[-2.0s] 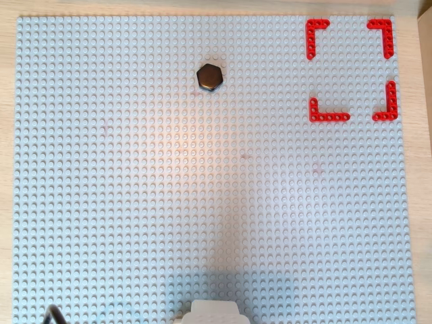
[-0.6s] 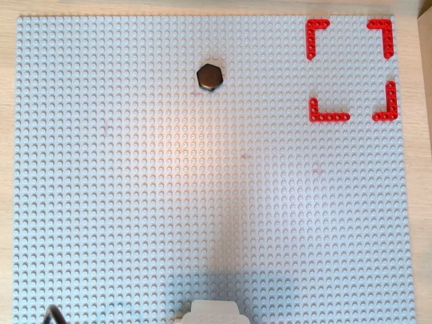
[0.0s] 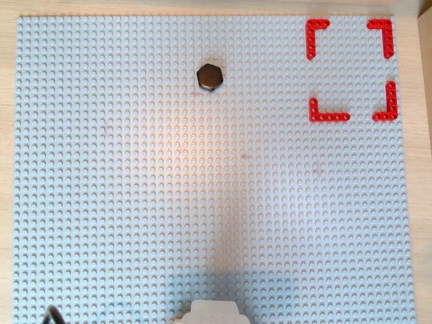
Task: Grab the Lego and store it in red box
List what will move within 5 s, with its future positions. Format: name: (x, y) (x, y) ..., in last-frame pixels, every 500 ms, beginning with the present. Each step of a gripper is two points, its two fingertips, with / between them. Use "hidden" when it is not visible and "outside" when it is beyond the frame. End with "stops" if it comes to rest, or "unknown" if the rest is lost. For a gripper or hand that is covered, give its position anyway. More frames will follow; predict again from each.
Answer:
white robot gripper: outside outside outside (197, 92)/(209, 92) (216, 61)/(228, 61) (210, 66)/(230, 66) (205, 71)/(232, 71) (200, 73)/(233, 73) (198, 70)/(233, 70) stops

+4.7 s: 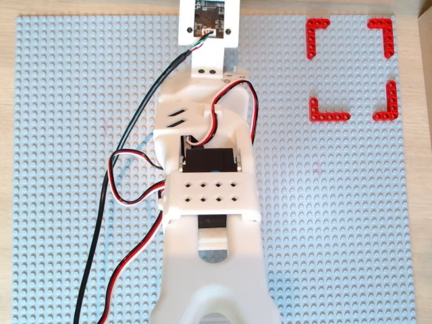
white robot gripper: (195, 66)/(234, 66) (195, 70)/(233, 70) (196, 74)/(231, 74) (196, 78)/(226, 78) (201, 76)/(229, 77) (210, 71)/(238, 74) (253, 71)/(280, 76) (318, 72)/(343, 84) (341, 74)/(367, 88) (328, 89)/(355, 103) (282, 156)/(305, 166)

